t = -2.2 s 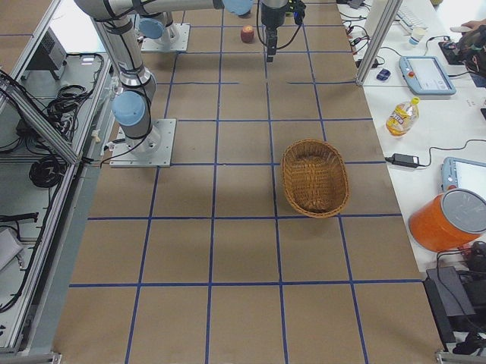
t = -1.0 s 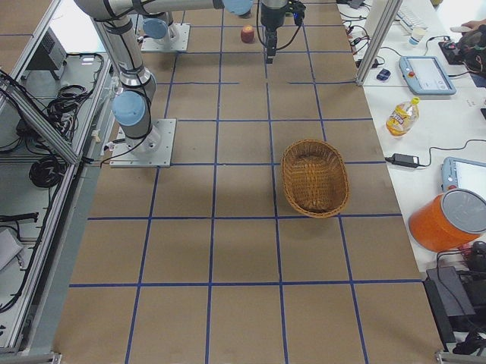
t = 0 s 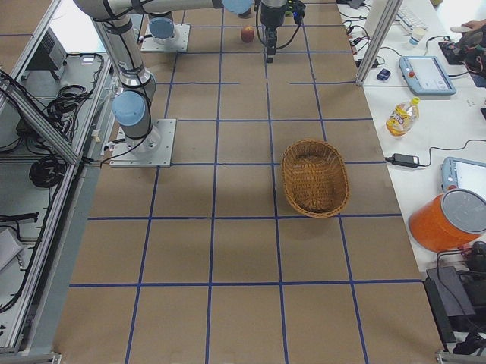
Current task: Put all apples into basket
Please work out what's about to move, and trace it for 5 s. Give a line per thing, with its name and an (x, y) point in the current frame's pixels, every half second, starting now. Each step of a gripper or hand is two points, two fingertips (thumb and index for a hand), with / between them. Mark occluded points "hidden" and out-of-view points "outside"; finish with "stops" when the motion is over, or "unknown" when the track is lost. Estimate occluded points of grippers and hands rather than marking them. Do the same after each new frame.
red-yellow apple: (248, 34) (248, 34) (248, 34) (251, 40) (257, 53) (263, 65) (267, 73) (268, 77) stops
robot's left gripper: (256, 2)/(256, 11) (248, 23)/(248, 33) (247, 29)/(246, 37) (250, 31)/(251, 38) (257, 46)/(261, 54) (260, 63)/(266, 71) (264, 69)/(271, 76) (264, 66)/(273, 75) (273, 38)/(279, 48) (269, 5)/(269, 15) outside
robot's right gripper: (268, 48)/(269, 63) (268, 48)/(269, 63) (268, 48)/(268, 63) (268, 48)/(269, 63) (269, 48)/(270, 63) (269, 49)/(270, 64) (269, 49)/(270, 65) (270, 56)/(271, 71) (274, 59)/(275, 74) (274, 55)/(273, 69) (271, 55)/(269, 68)

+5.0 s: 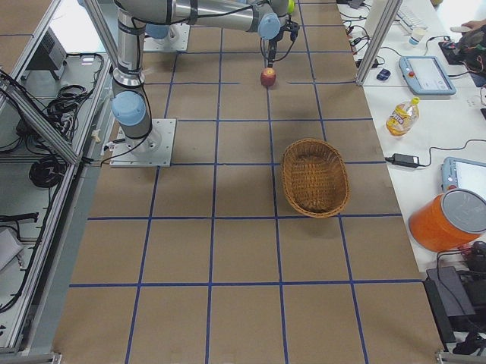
red-yellow apple: (268, 77) (268, 77) (268, 77) (268, 77) (268, 77) (280, 91) (294, 108) (307, 126) (313, 168) (314, 188) (313, 198)
dark red apple: hidden hidden hidden hidden (243, 11) (244, 11) (245, 12) (246, 15) (254, 39) (260, 57) (266, 71)
robot's left gripper: outside outside outside (250, 2)/(246, 10) (247, 5)/(243, 14) (246, 6)/(243, 14) (246, 6)/(243, 13) (249, 10)/(248, 18) (255, 34)/(258, 42) (261, 57)/(265, 64) (267, 66)/(271, 73)
robot's right gripper: (271, 55)/(270, 67) (269, 60)/(269, 72) (272, 65)/(272, 78) (270, 69)/(270, 81) (268, 70)/(268, 81) (276, 61)/(275, 72) (300, 74)/(297, 86) (308, 118)/(310, 132) (314, 161)/(318, 175) (313, 183)/(317, 198) (314, 186)/(319, 202)

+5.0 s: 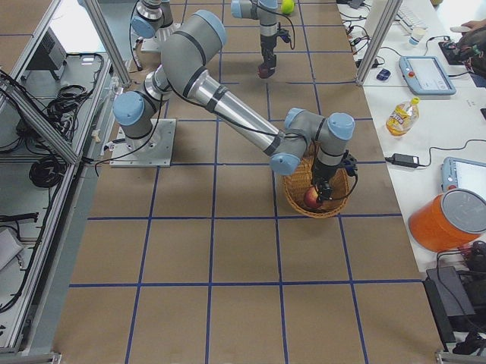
dark red apple: (266, 71) hidden hidden hidden (272, 82) stops
robot's left gripper: (267, 66)/(271, 73) (267, 65)/(273, 73) (272, 46)/(276, 54) (276, 14)/(277, 21) outside/(280, 6) outside outside outside/(288, 2) outside/(287, 8) stops
robot's right gripper: (314, 186)/(319, 202) (314, 177)/(319, 195) (312, 132)/(313, 150) (300, 77)/(303, 93) (281, 59)/(287, 72) (270, 63)/(278, 75) (267, 68)/(274, 80) (266, 70)/(273, 82) (269, 70)/(276, 82) (272, 70)/(278, 82) (270, 75)/(275, 87)

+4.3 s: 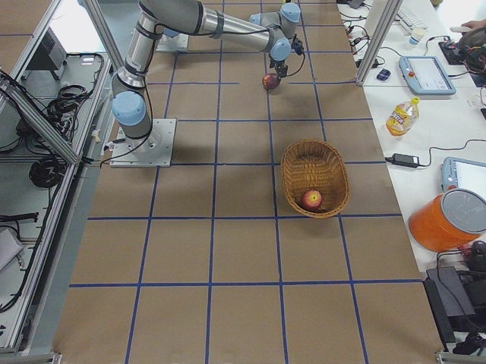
dark red apple: (271, 81) (273, 80) (275, 79) (284, 95) (300, 126) (308, 147) (311, 161) (314, 176) (315, 182) stops
green apple: hidden hidden (286, 4) (284, 15) (280, 37) (276, 52) (270, 63) (265, 74) (263, 79) stops
human hand: (469, 30)/(461, 26) (469, 30)/(461, 26) (469, 30)/(461, 26) (469, 30)/(461, 26) (469, 30)/(461, 26) (469, 30)/(461, 26) (469, 30)/(461, 26) (469, 30)/(461, 26) (469, 30)/(461, 26) (468, 25)/(458, 22) (465, 16)/(453, 13)
robot's left gripper: (287, 1)/(286, 9) outside/(287, 7) outside/(286, 6) outside/(282, 8) (278, 25)/(278, 35) (270, 57)/(271, 67) (262, 67)/(263, 77) (266, 60)/(268, 72) (267, 32)/(268, 43) outside/(255, 4) outside
robot's right gripper: (272, 68)/(278, 81) (270, 73)/(276, 85) (270, 76)/(276, 88) (281, 74)/(285, 85) (305, 111)/(305, 125) (311, 155)/(309, 171) (314, 172)/(313, 187) (316, 168)/(315, 186) (314, 123)/(315, 141) (291, 73)/(294, 88) (268, 61)/(272, 75)

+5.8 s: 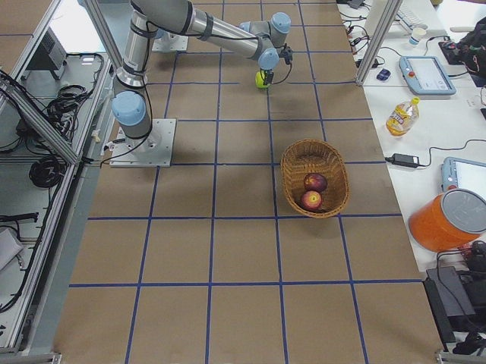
green apple: (263, 79) (264, 79) (270, 84) (288, 98) (306, 111) (309, 131) (310, 149) (312, 153) (314, 154) stops
human hand: outside outside (397, 14)/(387, 11) outside outside outside (447, 18)/(440, 20) (450, 28)/(446, 30) stops
robot's right gripper: (262, 70)/(265, 84) (263, 74)/(265, 88) (268, 73)/(271, 85) (292, 75)/(293, 88) (312, 103)/(313, 117) (313, 134)/(315, 149) (313, 143)/(316, 159) (313, 142)/(317, 160) (304, 120)/(306, 139) (281, 76)/(280, 94) (255, 61)/(254, 78)

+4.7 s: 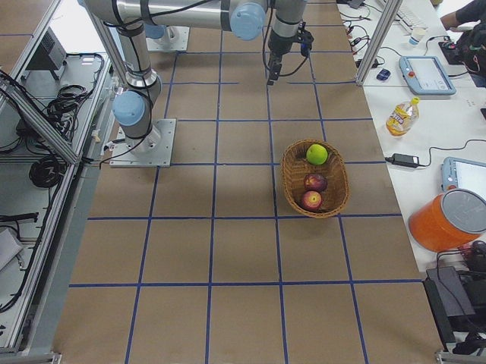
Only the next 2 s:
robot's right gripper: (269, 67)/(269, 84) (252, 59)/(251, 75) (254, 51)/(254, 66) (258, 47)/(257, 63) (258, 46)/(257, 61)

